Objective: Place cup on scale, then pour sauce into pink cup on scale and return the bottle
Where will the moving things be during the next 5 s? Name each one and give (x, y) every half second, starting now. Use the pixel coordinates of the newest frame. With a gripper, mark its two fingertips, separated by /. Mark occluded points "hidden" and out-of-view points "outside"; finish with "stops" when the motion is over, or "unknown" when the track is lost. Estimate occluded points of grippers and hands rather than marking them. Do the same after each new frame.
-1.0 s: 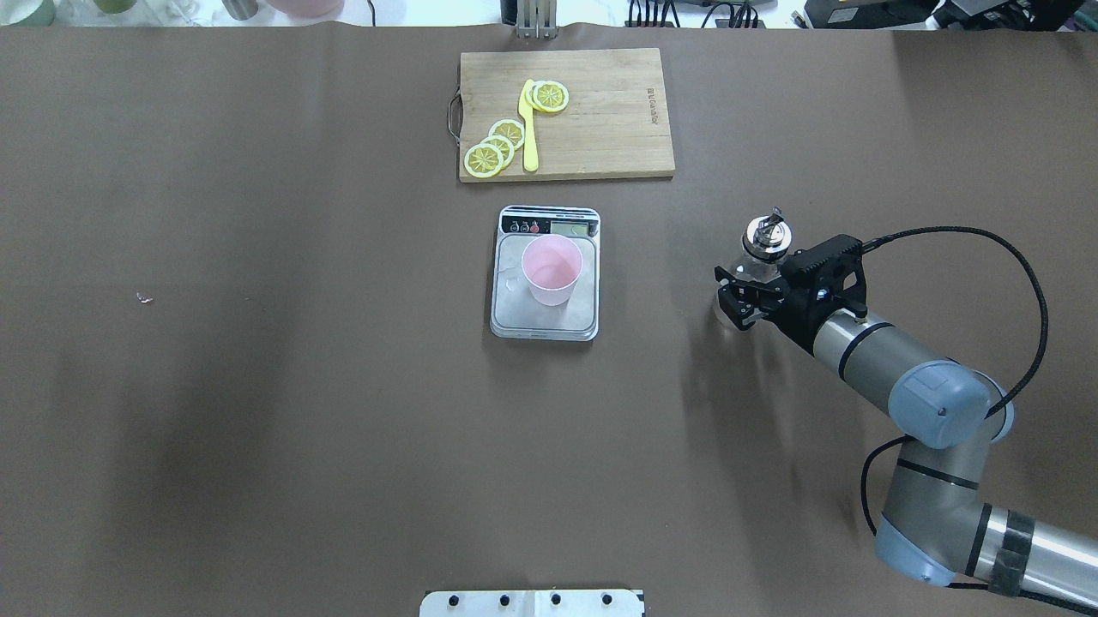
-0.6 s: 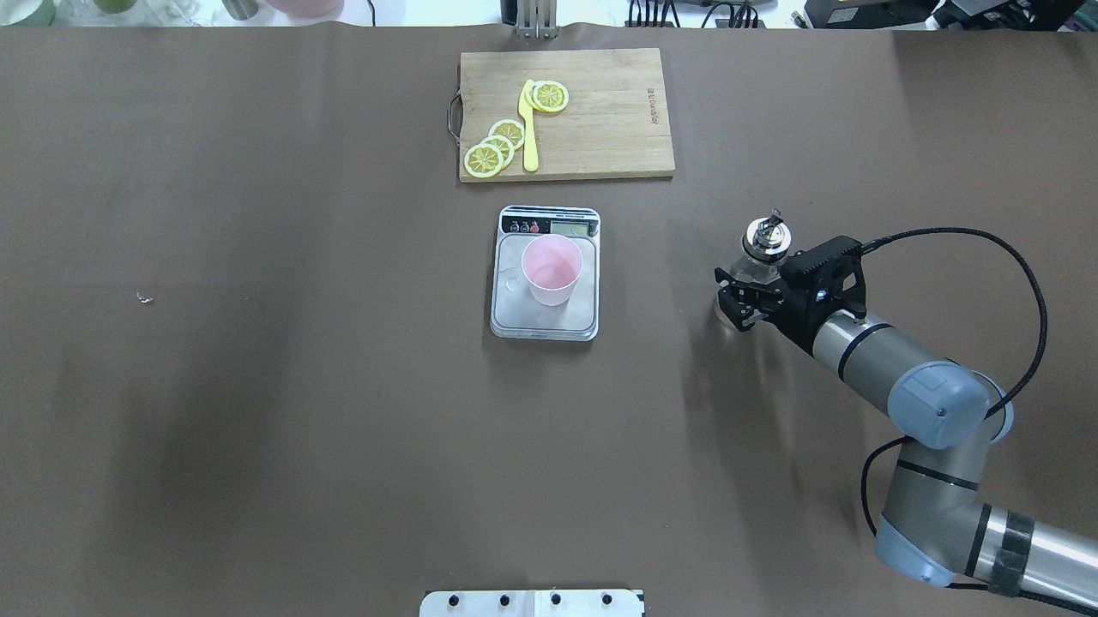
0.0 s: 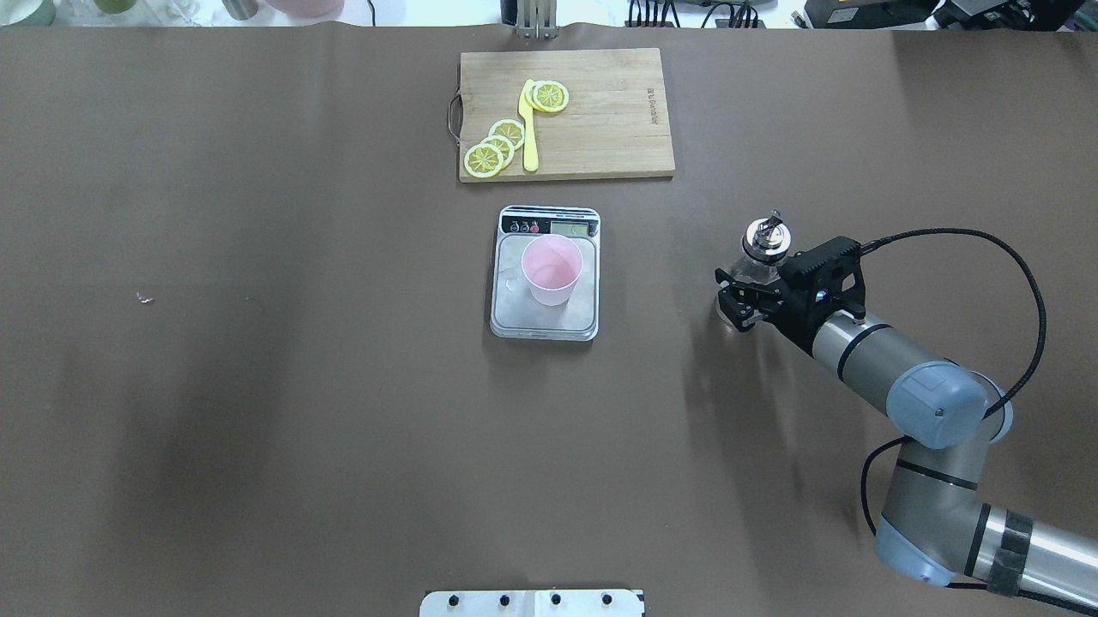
robot's right gripper: (713, 273)/(751, 255) (711, 275)/(753, 254) (708, 279)/(761, 253) (717, 282)/(770, 256) (713, 291)/(767, 264) (719, 304)/(772, 278) (740, 325)/(793, 298) (749, 350)/(802, 321) (787, 364)/(838, 334) (829, 363)/(879, 332) (898, 317)/(951, 291)

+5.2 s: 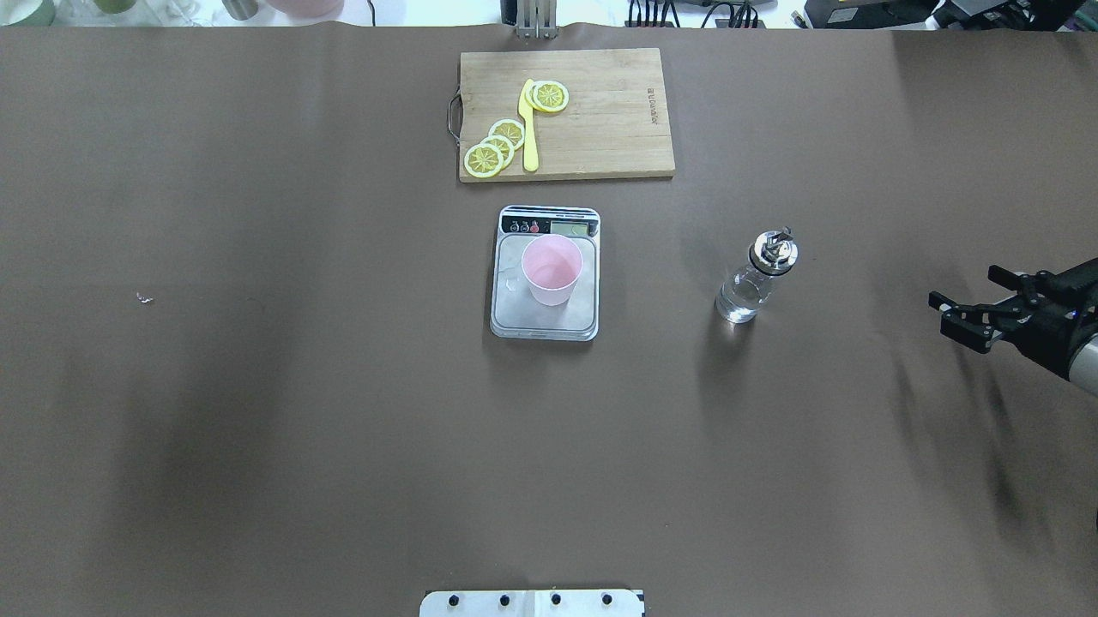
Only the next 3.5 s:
robot's right gripper: (923, 295)/(979, 272) (978, 212)/(1033, 197) (1034, 188)/(1092, 174) outside outside outside outside outside

